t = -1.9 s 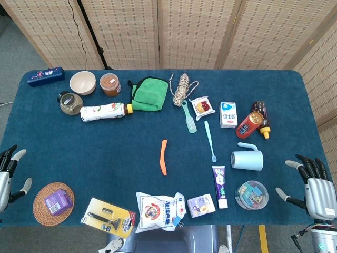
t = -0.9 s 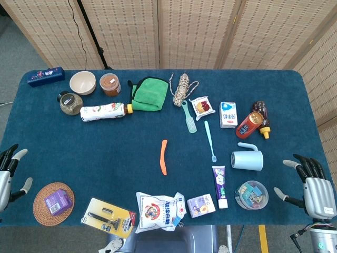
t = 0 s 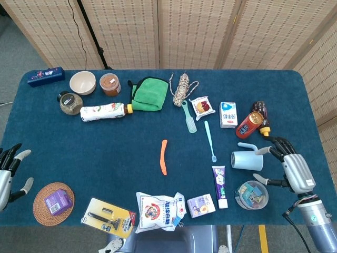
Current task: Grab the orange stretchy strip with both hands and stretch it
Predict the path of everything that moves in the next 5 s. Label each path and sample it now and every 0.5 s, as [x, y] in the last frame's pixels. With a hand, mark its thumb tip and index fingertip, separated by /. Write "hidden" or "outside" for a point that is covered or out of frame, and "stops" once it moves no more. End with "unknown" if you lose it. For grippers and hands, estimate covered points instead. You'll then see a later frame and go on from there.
left robot hand: [32, 178]/[30, 151] [31, 177]/[30, 149] [33, 176]/[31, 148] [32, 176]/[30, 148] [28, 178]/[26, 150] [23, 179]/[21, 152] [22, 181]/[19, 153] [18, 181]/[15, 154] [17, 181]/[14, 154] stops
right robot hand: [254, 174]/[256, 153] [231, 167]/[229, 149] [210, 164]/[205, 147] [199, 169]/[192, 155] [188, 171]/[179, 158] [176, 172]/[167, 159] [166, 173]/[159, 162] [166, 172]/[158, 162] [163, 173]/[156, 164] [165, 171]/[157, 162] [165, 171]/[157, 163]

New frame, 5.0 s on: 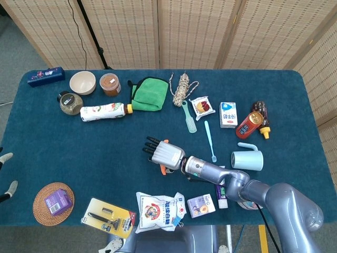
left robot hand: [16, 181]/[12, 154] [15, 181]/[11, 154] [13, 182]/[8, 154] [13, 181]/[9, 154] [14, 181]/[10, 153] [14, 181]/[10, 153] [12, 181]/[8, 153] [12, 182]/[7, 153] [23, 182]/[19, 151] [29, 182]/[28, 150] [28, 183]/[26, 152]
right robot hand: [165, 171]/[157, 163] [164, 172]/[156, 165] [162, 174]/[156, 167] [162, 174]/[157, 167] [162, 173]/[157, 166] [160, 171]/[157, 164] [156, 169]/[154, 162] [157, 158]/[151, 148] [166, 154]/[159, 142] [176, 153]/[168, 141] [171, 151]/[163, 140]

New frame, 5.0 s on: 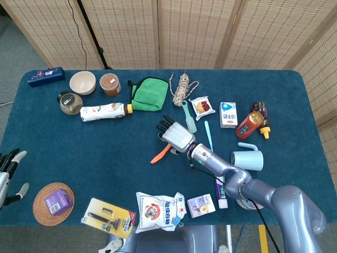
orange stretchy strip: [165, 151] [165, 151] [166, 153] [166, 155] [171, 156] [174, 155] stops
left robot hand: [28, 183]/[26, 152] [27, 184]/[25, 152] [27, 184]/[25, 152] [27, 183]/[25, 151] [33, 182]/[31, 150] [35, 181]/[35, 149] [34, 182]/[34, 149] [33, 182]/[32, 150] stops
right robot hand: [171, 151]/[163, 140] [171, 151]/[163, 142] [171, 152]/[165, 145] [170, 155]/[167, 148] [177, 158]/[174, 149] [183, 160]/[180, 149] [185, 160]/[182, 149] [184, 157]/[183, 148] [185, 154]/[185, 147] stops

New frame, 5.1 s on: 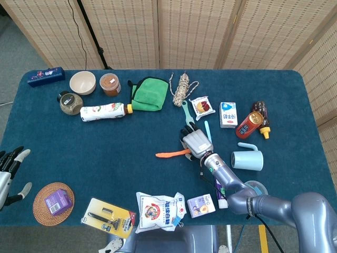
orange stretchy strip: [173, 154] [174, 154] [174, 152] [175, 151] [173, 153] [170, 156] [167, 158] [163, 160] [161, 162] stops
left robot hand: [31, 183]/[29, 150] [29, 183]/[27, 150] [29, 183]/[28, 150] [35, 181]/[36, 148] [61, 171]/[68, 142] [89, 161]/[97, 142] [114, 155]/[121, 142] [129, 157]/[135, 144] [139, 160]/[146, 147] [145, 162]/[150, 152] [148, 161]/[153, 155]
right robot hand: [186, 154]/[186, 149] [185, 155]/[187, 151] [184, 156]/[187, 152] [185, 157]/[189, 154] [183, 160]/[189, 157] [180, 165]/[187, 163] [176, 168]/[183, 167] [172, 170]/[180, 169] [170, 172]/[177, 171] stops

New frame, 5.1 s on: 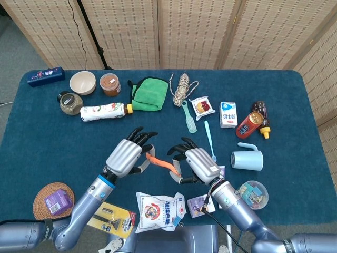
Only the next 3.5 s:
orange stretchy strip: [163, 163] [163, 163] [162, 160] [161, 157] [157, 153] [151, 150] [140, 145] [118, 137]
left robot hand: [149, 160]/[153, 155] [147, 158]/[151, 154] [144, 154]/[148, 151] [137, 149]/[140, 146] [125, 143]/[129, 140] [113, 138]/[117, 134] [96, 131]/[100, 128] [81, 126]/[84, 123]
right robot hand: [171, 172]/[179, 172] [172, 171]/[180, 171] [175, 169]/[183, 169] [180, 166]/[188, 167] [188, 164]/[196, 166] [194, 164]/[201, 166] [199, 164]/[206, 166] [201, 164]/[208, 166]

